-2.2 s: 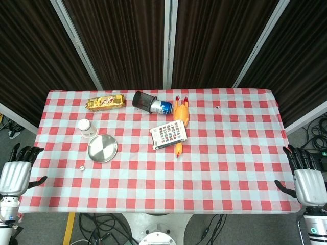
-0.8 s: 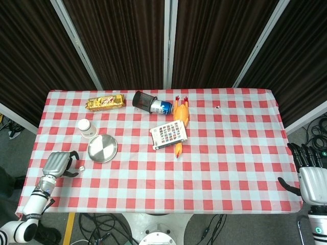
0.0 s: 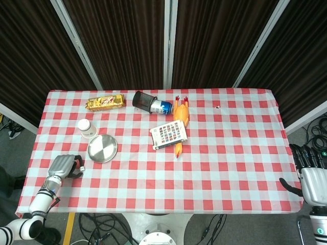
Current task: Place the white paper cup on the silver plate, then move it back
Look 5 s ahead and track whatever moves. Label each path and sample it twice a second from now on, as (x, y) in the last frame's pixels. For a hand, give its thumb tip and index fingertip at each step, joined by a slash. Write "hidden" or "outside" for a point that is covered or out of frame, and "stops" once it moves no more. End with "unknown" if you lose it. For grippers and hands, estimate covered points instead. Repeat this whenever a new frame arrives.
small white die: (82, 168) (84, 166) (99, 153) (103, 150) (103, 150) (103, 150) (103, 150) (103, 150) (103, 150) hidden hidden
white paper cup: (87, 129) (87, 129) (87, 129) (87, 129) (87, 129) (87, 129) (87, 128) (90, 128) (96, 134) (100, 144) (100, 145)
left robot hand: (82, 173)/(82, 165) (85, 169)/(85, 163) (99, 156)/(100, 149) (96, 153)/(99, 138) (78, 142)/(74, 125) (88, 134)/(81, 121) (89, 133)/(84, 119) (91, 132)/(86, 119) (98, 139)/(95, 125) (103, 150)/(101, 135) (103, 151)/(101, 136)
right robot hand: (280, 179)/(290, 144) (281, 179)/(292, 145) (283, 179)/(294, 145) (285, 179)/(296, 145) (286, 179)/(298, 146) (287, 179)/(298, 146) (286, 179)/(298, 146) stops

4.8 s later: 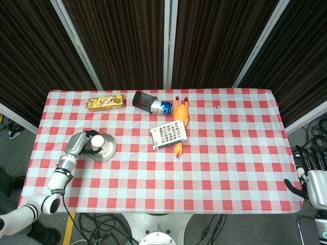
white paper cup: (99, 143) (104, 148) (100, 142) (99, 142) (102, 146) (102, 146) (98, 140) (103, 143) (106, 148) (100, 142) (102, 142)
silver plate: (101, 147) (105, 149) (102, 148) (103, 148) (104, 148) (104, 149) (101, 147) (106, 150) (108, 148) (103, 146) (106, 149)
left robot hand: (102, 149)/(99, 134) (107, 155)/(105, 140) (101, 147)/(98, 133) (100, 148)/(97, 133) (106, 153)/(104, 138) (106, 153)/(104, 138) (99, 144)/(96, 131) (104, 149)/(101, 134) (110, 155)/(109, 140) (104, 148)/(101, 134) (103, 146)/(100, 132)
right robot hand: (285, 180)/(296, 146) (284, 180)/(295, 146) (283, 180)/(294, 146) (283, 180)/(294, 146) (278, 184)/(286, 150) (272, 183)/(277, 150) stops

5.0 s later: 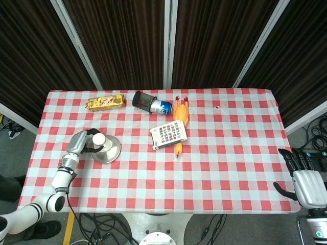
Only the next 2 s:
white paper cup: (102, 142) (104, 144) (95, 135) (89, 132) (89, 132)
silver plate: (106, 149) (110, 154) stops
left robot hand: (103, 146)/(100, 132) (105, 149)/(102, 135) (95, 139)/(91, 125) (80, 139)/(74, 119) (61, 153)/(55, 131)

